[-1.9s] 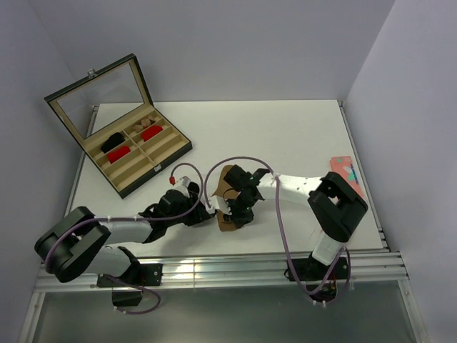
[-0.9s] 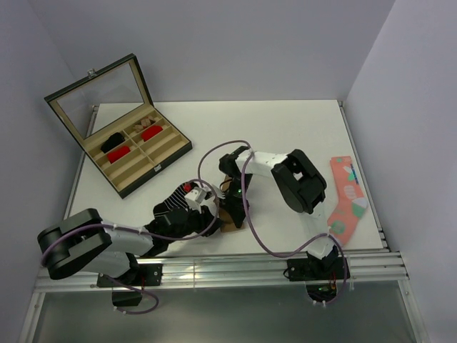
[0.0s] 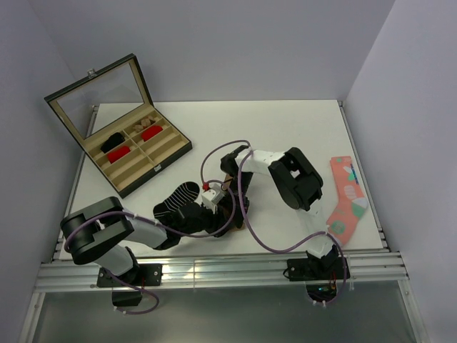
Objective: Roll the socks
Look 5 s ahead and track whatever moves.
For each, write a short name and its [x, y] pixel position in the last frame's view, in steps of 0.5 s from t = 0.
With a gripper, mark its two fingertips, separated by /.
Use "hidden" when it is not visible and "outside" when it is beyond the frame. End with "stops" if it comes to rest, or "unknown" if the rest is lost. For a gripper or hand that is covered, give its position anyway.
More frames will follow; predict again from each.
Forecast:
robot's left gripper: [229, 221]/[234, 225] [231, 223]/[234, 225] [236, 225]/[236, 225] [238, 225]/[238, 225] [237, 224]/[237, 224] [237, 221]/[237, 221] [237, 221]/[237, 221] [237, 221]/[237, 221] [236, 221]/[236, 221] [233, 221]/[233, 221] [229, 219]/[229, 218]
robot's right gripper: [239, 227]/[239, 226] [239, 227]/[239, 226] [241, 229]/[242, 226] [240, 218]/[242, 212] [253, 201]/[256, 195] [255, 217]/[256, 207] [249, 231]/[247, 220] [245, 230]/[243, 220] [244, 228]/[242, 220] [241, 224]/[240, 222] [243, 226]/[242, 224]

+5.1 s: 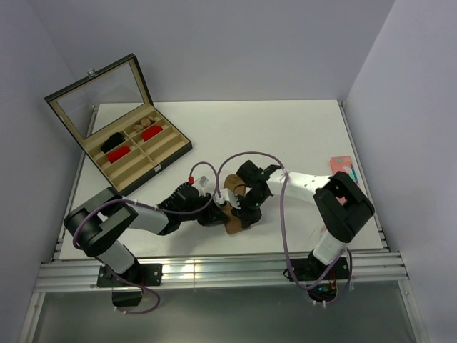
brown sock: [235, 204] [234, 204] [234, 204] [235, 204] [236, 204] [236, 204] [234, 208] [232, 212] stops
robot's left gripper: [227, 218]/[228, 218] [221, 218]/[223, 217] [222, 218]/[228, 220] [229, 217]/[237, 222] [232, 219]/[240, 224] [235, 223]/[237, 224] [237, 227]/[238, 227] [233, 233]/[234, 233] stops
robot's right gripper: [243, 227]/[243, 225] [243, 227]/[243, 225] [242, 227]/[243, 225] [242, 226]/[243, 225] [242, 226]/[242, 225] [242, 226]/[242, 225] [242, 225]/[244, 222] [253, 203]/[254, 197] [249, 229]/[247, 221] [243, 238]/[240, 230] [240, 238]/[237, 230]

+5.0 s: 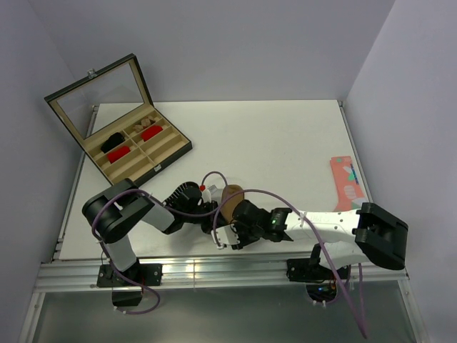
brown sock: [231, 214] [231, 214] [231, 213] [232, 212] [231, 211] [234, 212] [240, 215] [243, 216] [245, 217] [248, 215] [252, 212]
robot's left gripper: [232, 232]/[232, 232] [231, 232]/[232, 231] [229, 228]/[230, 228] [218, 224]/[222, 223] [213, 224]/[218, 224] [220, 218]/[229, 223] [225, 222]/[233, 229] [230, 225]/[238, 232] [236, 231]/[239, 234] [244, 232]/[244, 232] [249, 227]/[249, 227]
robot's right gripper: [240, 238]/[237, 230] [238, 236]/[237, 232] [238, 232]/[237, 229] [238, 231]/[237, 228] [237, 230]/[237, 228] [238, 231]/[238, 229] [243, 233]/[244, 232] [244, 233]/[245, 232] [246, 234]/[247, 232] [252, 232]/[253, 229] [253, 218]/[256, 213]

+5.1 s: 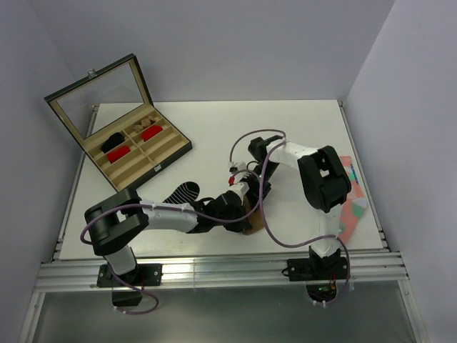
robot's left gripper: [250, 228]/[250, 228] [251, 230]/[251, 230] [251, 230]/[251, 230] [251, 229]/[251, 229] [252, 230]/[252, 230] [250, 229]/[250, 229] [246, 227]/[246, 227] [245, 226]/[245, 226] [245, 226]/[245, 226] [245, 227]/[245, 227] [242, 222]/[246, 220]
robot's right gripper: [253, 211]/[257, 206] [253, 194]/[260, 189] [255, 193]/[258, 191] [248, 181]/[249, 180] [250, 182]/[255, 178] [268, 172]/[274, 168] [264, 211]/[265, 201] [260, 228]/[259, 217] [257, 234]/[255, 222] [253, 230]/[252, 223] [253, 228]/[252, 222]

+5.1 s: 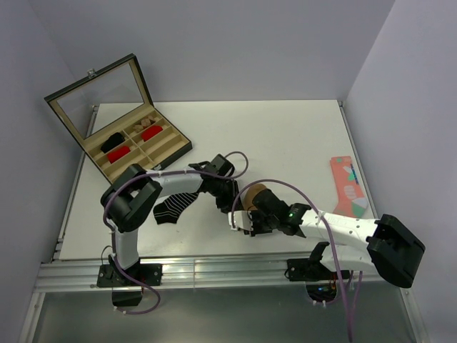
brown sock: [252, 208] [251, 207] [251, 207] [251, 206] [247, 204] [239, 201] [233, 199] [233, 202] [238, 210] stops
robot's left gripper: [240, 215]/[244, 213] [241, 187]/[249, 185] [245, 192]/[253, 191] [252, 197]/[254, 196] [247, 195]/[247, 195] [229, 189]/[229, 189] [224, 189]/[224, 189] [226, 190]/[226, 189] [214, 189]/[219, 186] [214, 197]/[219, 197] [231, 213]/[237, 216]
robot's right gripper: [252, 227]/[252, 222] [252, 227]/[251, 221] [251, 226]/[251, 221] [251, 226]/[250, 220] [251, 226]/[250, 220] [247, 219]/[247, 214] [244, 217]/[242, 213] [242, 219]/[240, 216] [246, 226]/[245, 223] stops

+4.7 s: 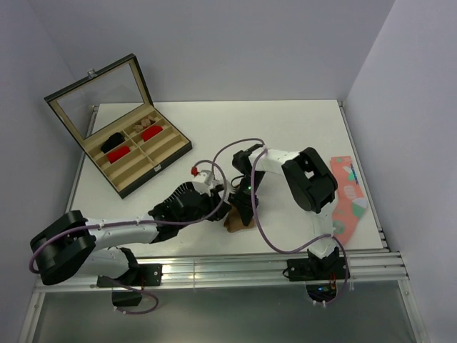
brown sock: [239, 211] [241, 211] [242, 211] [242, 211] [243, 211] [249, 209] [256, 207] stops
robot's left gripper: [225, 205]/[231, 206] [232, 212]/[239, 217] [237, 215]/[244, 221] [237, 217]/[243, 222] [242, 221]/[242, 221] [248, 217]/[248, 217] [256, 215]/[256, 215] [259, 214]/[259, 214] stops
robot's right gripper: [245, 225]/[245, 223] [245, 225]/[245, 223] [245, 225]/[246, 224] [245, 226]/[246, 224] [246, 226]/[247, 224] [251, 218]/[254, 213] [255, 201]/[259, 196] [269, 187]/[273, 182] [276, 206]/[279, 197] [273, 218]/[273, 205] [268, 220]/[267, 206]

